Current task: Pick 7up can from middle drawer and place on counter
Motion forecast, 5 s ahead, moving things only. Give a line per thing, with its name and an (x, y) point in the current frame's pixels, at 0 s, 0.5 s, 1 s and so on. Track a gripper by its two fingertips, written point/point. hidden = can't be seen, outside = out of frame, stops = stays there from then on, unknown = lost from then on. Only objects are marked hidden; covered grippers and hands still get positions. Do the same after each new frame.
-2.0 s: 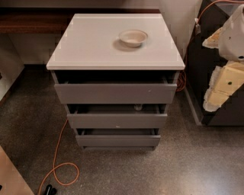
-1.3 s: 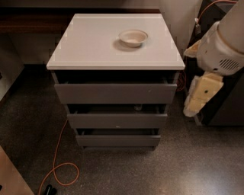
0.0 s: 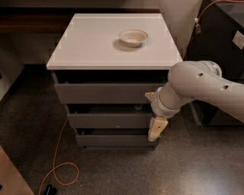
7up can: (139, 102) (139, 102) (139, 102) (139, 102) (139, 102) (139, 102) (139, 102) (139, 102) (139, 102) (139, 105) (140, 108)
grey drawer: (117, 111) (117, 111) (117, 111) (117, 111) (117, 111) (117, 111) (117, 111) (117, 111) (117, 111) (117, 114) (117, 117)
robot gripper: (151, 139)/(146, 95) (150, 141)/(144, 97) (148, 146)/(140, 105) (149, 148)/(140, 109) (149, 150)/(141, 114) (151, 143)/(143, 110) (151, 137)/(146, 107) (149, 134)/(145, 107) (146, 131)/(144, 109) (146, 130)/(145, 114) (146, 130)/(146, 119)

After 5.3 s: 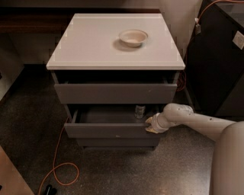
7up can: (140, 110) (140, 115) stops
grey drawer: (117, 118) (117, 124) stops
robot gripper: (146, 129)/(146, 122) (146, 136)/(146, 129) (146, 138)/(145, 131) (145, 138)/(145, 131) (145, 138)/(145, 131) (145, 138)/(145, 131) (145, 138)/(145, 131) (145, 143)/(145, 128) (143, 157)/(143, 119) (138, 150)/(144, 115) (134, 143)/(145, 112)

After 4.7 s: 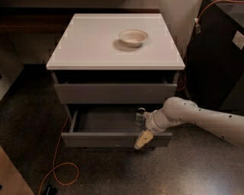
7up can: (140, 117) (140, 117) (140, 117) (140, 117) (140, 117) (140, 117) (140, 117) (140, 117) (140, 117) (138, 118) (133, 120)
robot gripper: (136, 147)/(144, 114) (133, 141)/(145, 111) (131, 136)/(146, 110) (131, 133)/(145, 110) (130, 129)/(144, 110) (130, 126)/(143, 110) (130, 125)/(143, 110) (134, 120)/(139, 112) (135, 117)/(138, 112) (133, 119)/(137, 112) (128, 121)/(132, 113)

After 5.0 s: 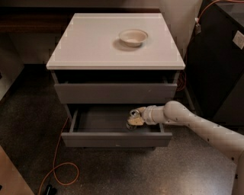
7up can: (133, 120) (131, 118) (129, 113) (128, 106) (127, 101) (127, 97) (125, 89) (118, 76) (112, 64) (107, 51) (106, 46)
robot gripper: (128, 121)/(132, 113) (127, 121)/(130, 111) (125, 117)/(128, 105) (125, 111)/(126, 97) (124, 106)/(126, 92) (124, 103)/(125, 88) (120, 94)/(122, 79) (114, 81)/(116, 65) (108, 68)/(110, 52) (103, 54)/(105, 39) (101, 48)/(104, 34)

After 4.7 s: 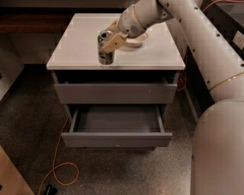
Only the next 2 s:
robot gripper: (102, 50)/(104, 36) (101, 47)/(104, 34) (100, 47)/(104, 34) (99, 48)/(104, 35) (98, 47)/(102, 34)

